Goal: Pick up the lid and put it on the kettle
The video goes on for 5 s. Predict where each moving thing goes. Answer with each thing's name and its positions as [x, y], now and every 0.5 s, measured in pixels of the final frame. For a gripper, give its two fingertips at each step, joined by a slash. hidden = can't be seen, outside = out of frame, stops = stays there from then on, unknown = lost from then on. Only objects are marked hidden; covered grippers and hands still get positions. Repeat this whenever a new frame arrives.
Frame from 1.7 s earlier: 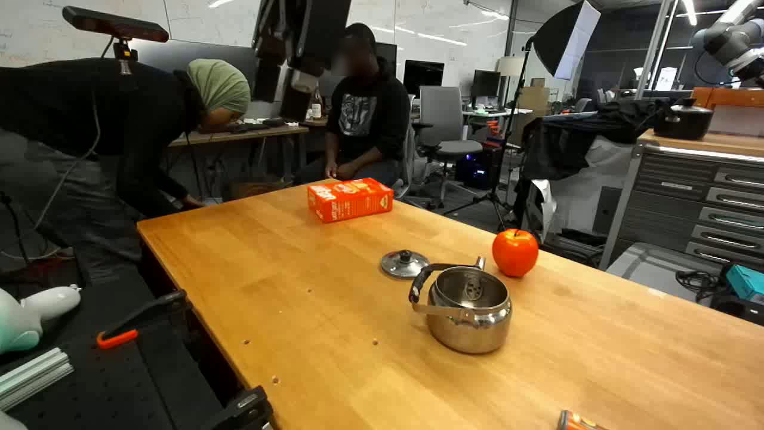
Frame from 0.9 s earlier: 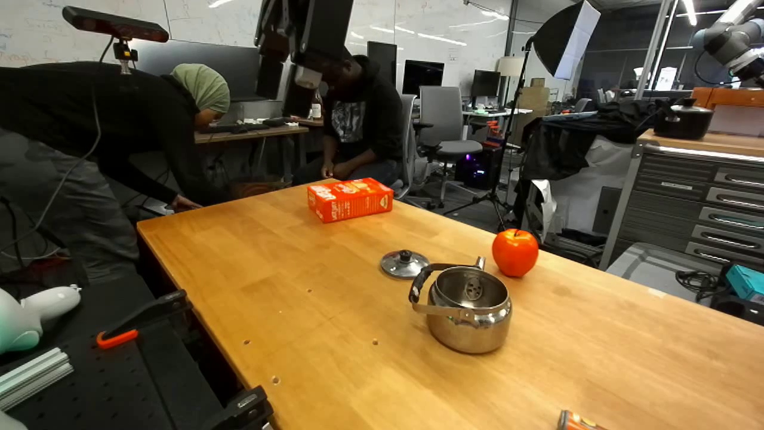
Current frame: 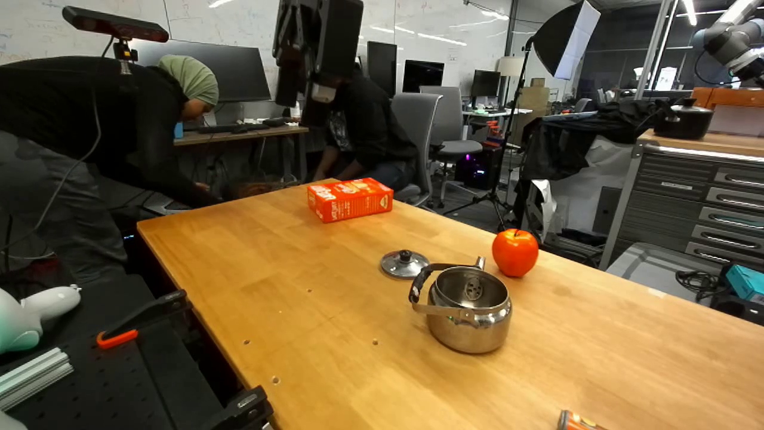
gripper: [314, 127]/[287, 108] [324, 122]/[301, 103] [346, 115]/[326, 100] [375, 123]/[356, 108] [400, 136]/[379, 121] [406, 168]/[386, 150] [405, 194]/[387, 174] [408, 220]/[392, 199] [412, 230]/[397, 208] [409, 238]/[395, 217] [413, 251]/[400, 229]

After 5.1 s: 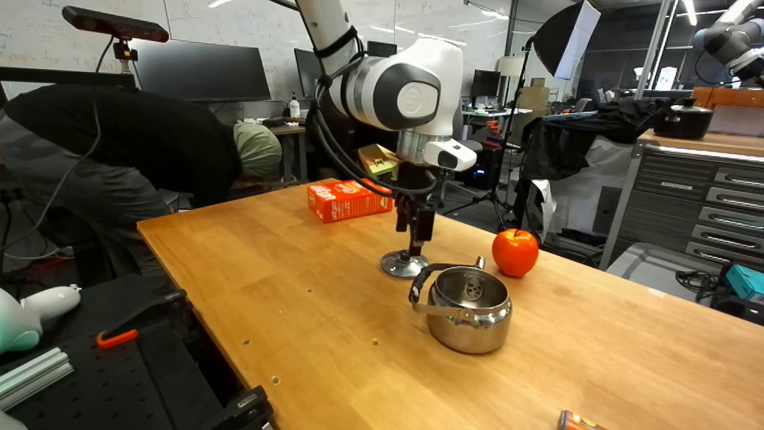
round metal lid with black knob: [405, 263] [404, 262] [404, 261] [403, 261] [401, 260] [404, 233] [412, 203] [441, 191] [463, 211] [472, 237] [470, 260]
gripper: [414, 255]/[401, 232] [413, 262]/[401, 242] [410, 259]/[406, 251] [409, 259]/[405, 252] [407, 258]/[402, 252] [411, 231]/[406, 225] [419, 197]/[412, 193] [452, 184]/[444, 179] [480, 203]/[471, 197] [484, 232]/[475, 224] [477, 262]/[469, 252]

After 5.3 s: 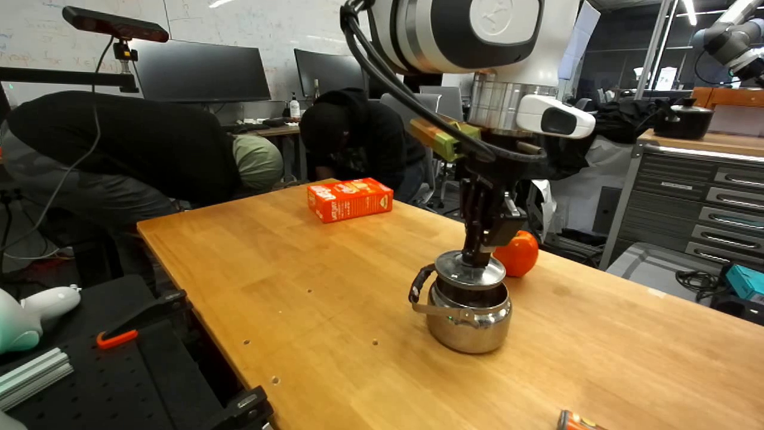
round metal lid with black knob: [470, 269] [475, 276] stops
gripper: [479, 266]/[471, 256] [485, 274]/[476, 263] [478, 279]/[469, 267] [479, 281]/[471, 269] [481, 281]/[473, 269] [480, 283]/[472, 271] [483, 283]/[475, 271] [487, 284]/[479, 272] [487, 284]/[479, 272] stops

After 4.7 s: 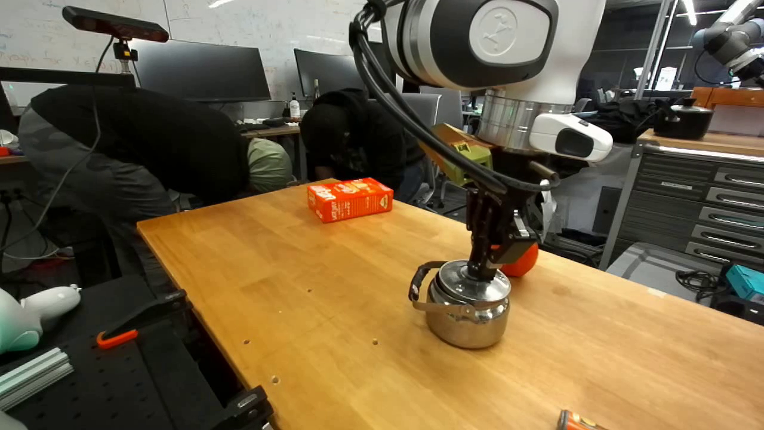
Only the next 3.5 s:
round metal lid with black knob: [474, 282] [472, 280] [469, 279] [460, 279] stops
gripper: [485, 280]/[477, 269] [482, 278]/[474, 267] [480, 277]/[471, 266] [468, 278]/[458, 268] [468, 282]/[449, 262] [471, 285]/[440, 253] [461, 258]/[426, 229] [438, 219]/[397, 198]

